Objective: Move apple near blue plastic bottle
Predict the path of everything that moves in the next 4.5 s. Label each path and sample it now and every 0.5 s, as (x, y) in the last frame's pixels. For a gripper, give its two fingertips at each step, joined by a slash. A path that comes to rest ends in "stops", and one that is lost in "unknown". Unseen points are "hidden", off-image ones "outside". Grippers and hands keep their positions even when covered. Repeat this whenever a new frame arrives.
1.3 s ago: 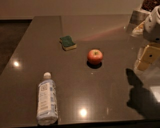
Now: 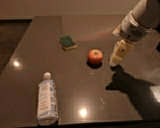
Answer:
red apple: (95, 57) (95, 57) (95, 57) (95, 57) (95, 57) (94, 57) (90, 58) (82, 62) (76, 68) (71, 71)
robot gripper: (112, 65)/(113, 33) (102, 65)/(105, 35) (97, 67)/(101, 38) (95, 68)/(99, 41) (92, 70)/(96, 44) (91, 67)/(94, 49) (87, 67)/(88, 51) (80, 71)/(80, 54) (74, 78)/(72, 60) (70, 82)/(68, 63)

